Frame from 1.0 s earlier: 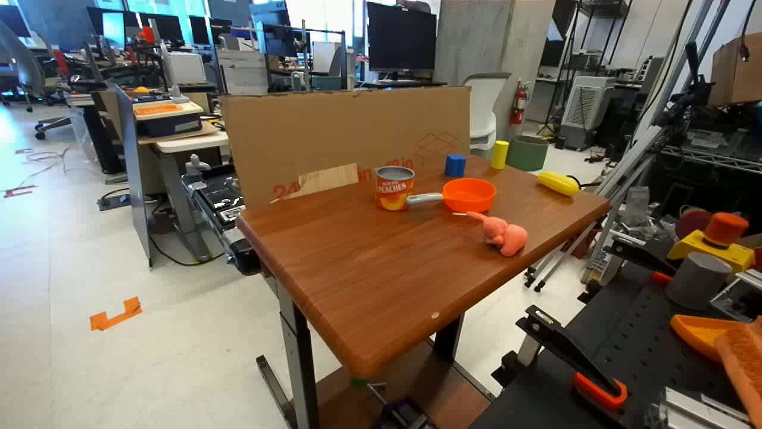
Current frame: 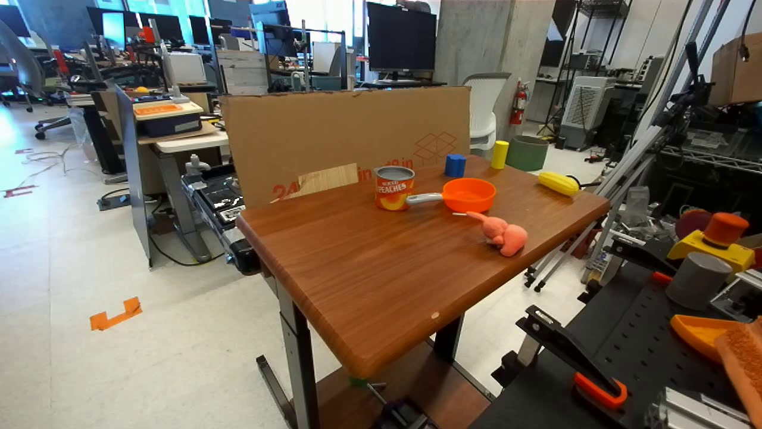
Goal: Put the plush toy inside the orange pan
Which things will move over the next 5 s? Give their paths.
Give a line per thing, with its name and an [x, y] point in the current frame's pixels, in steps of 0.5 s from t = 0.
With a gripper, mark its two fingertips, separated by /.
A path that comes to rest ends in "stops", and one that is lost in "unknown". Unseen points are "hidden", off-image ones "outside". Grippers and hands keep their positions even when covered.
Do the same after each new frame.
pink plush toy: [501, 234] [501, 234] [501, 234] [501, 234] [505, 234] [515, 227] [524, 195] [509, 103] [446, 131] [445, 153] [454, 173]
gripper: outside [556, 86]/[516, 86] [542, 155]/[512, 169] [537, 195]/[510, 213] [536, 219]/[518, 237] [531, 231]/[527, 236] [542, 200]/[541, 201] [539, 104]/[538, 105] [456, 137]/[454, 138] [444, 167]/[442, 168] [462, 175]/[460, 176]

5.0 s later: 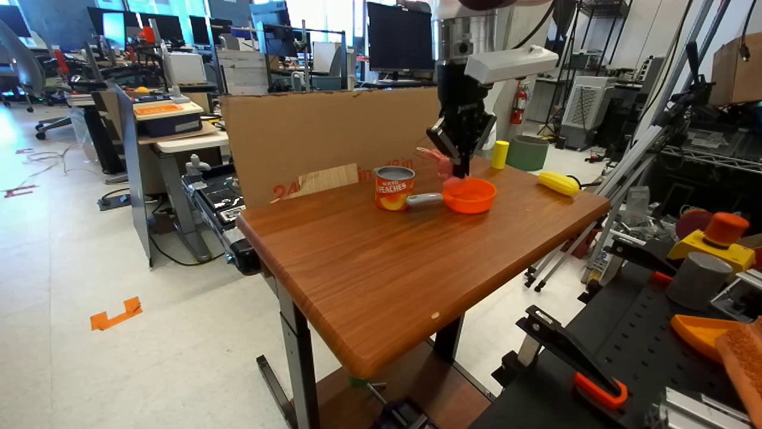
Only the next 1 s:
pink plush toy: [454, 173] [461, 184] [462, 186]
gripper: [462, 175]/[460, 176] [481, 189]/[470, 194] [506, 176]/[475, 190]

